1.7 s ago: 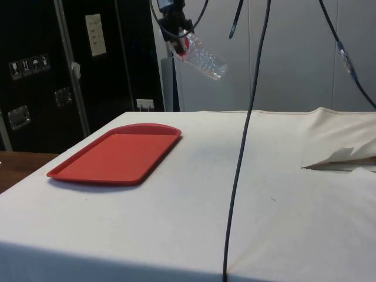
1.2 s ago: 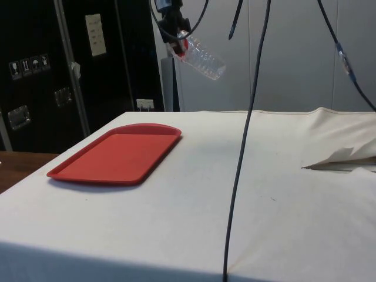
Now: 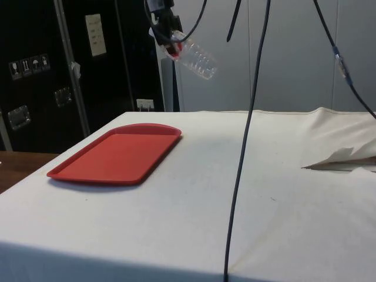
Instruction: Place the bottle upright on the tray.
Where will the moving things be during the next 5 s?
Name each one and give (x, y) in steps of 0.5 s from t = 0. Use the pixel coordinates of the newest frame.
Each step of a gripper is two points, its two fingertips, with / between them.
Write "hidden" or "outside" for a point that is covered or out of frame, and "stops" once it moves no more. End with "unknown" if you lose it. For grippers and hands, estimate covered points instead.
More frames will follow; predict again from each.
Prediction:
clear plastic bottle with red label: (184, 53) (173, 55) (163, 56) (154, 56) (152, 56) (150, 56) (148, 56) (148, 56) (149, 56) (150, 56) (152, 55)
black robot gripper: (172, 53)/(180, 48) (160, 54)/(169, 49) (150, 55)/(159, 50) (140, 55)/(150, 50) (138, 54)/(148, 50) (136, 54)/(146, 50) (133, 53)/(145, 49) (134, 53)/(145, 49) (134, 53)/(145, 49) (135, 52)/(146, 49) (137, 52)/(149, 49)

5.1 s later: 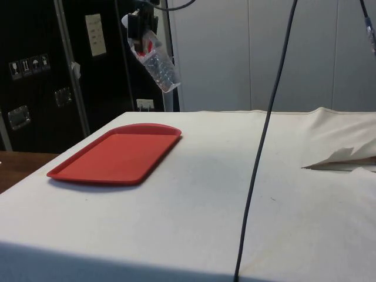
clear plastic bottle with red label: (153, 55) (144, 55) (134, 56) (125, 56) (119, 57) (115, 57) (108, 57) (104, 56) (102, 58) (104, 68) (110, 82)
black robot gripper: (138, 52)/(149, 49) (129, 51)/(141, 49) (120, 50)/(132, 48) (111, 50)/(124, 48) (105, 50)/(119, 49) (101, 50)/(115, 49) (95, 49)/(109, 50) (90, 49)/(105, 50) (89, 51)/(103, 52) (90, 62)/(105, 62) (97, 76)/(110, 75)

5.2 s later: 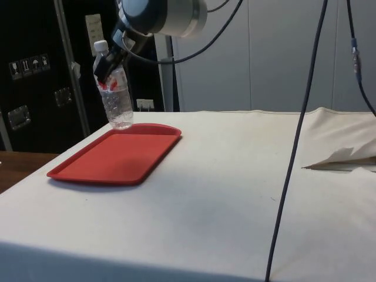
clear plastic bottle with red label: (113, 88) (111, 89) (109, 91) (107, 92) (107, 95) (109, 102) (109, 105) (108, 108) (108, 110) (108, 112) (109, 115)
black robot gripper: (100, 82)/(113, 80) (98, 83)/(111, 82) (96, 85)/(109, 84) (95, 86)/(107, 86) (94, 89)/(107, 88) (96, 96)/(109, 95) (96, 99)/(109, 98) (96, 101)/(108, 100) (96, 104)/(108, 103) (97, 106)/(109, 105) (98, 109)/(110, 108)

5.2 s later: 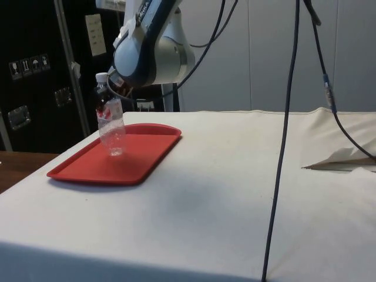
black robot gripper: (98, 110)/(110, 109) (99, 111)/(111, 110) (99, 112)/(112, 111) (99, 112)/(112, 111) (98, 113)/(113, 111) (94, 114)/(118, 109) (97, 115)/(123, 109) (102, 115)/(128, 109) (103, 107)/(129, 102) (102, 98)/(129, 93) (101, 88)/(128, 85)

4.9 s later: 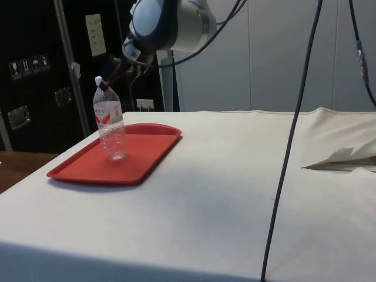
black robot gripper: (102, 89)/(129, 86) (99, 84)/(127, 81) (98, 80)/(125, 78) (99, 76)/(123, 74) (100, 75)/(121, 73) (103, 76)/(119, 72) (105, 76)/(118, 71) (106, 76)/(118, 71) (107, 75)/(118, 71) (107, 71)/(117, 66) (103, 62)/(116, 59)

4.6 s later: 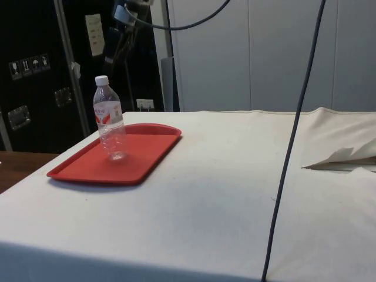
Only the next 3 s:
black robot gripper: (107, 70)/(117, 66) (103, 61)/(116, 58) (99, 51)/(114, 50) (98, 48)/(113, 46) (101, 50)/(116, 47) (109, 51)/(123, 48) (117, 51)/(131, 49)

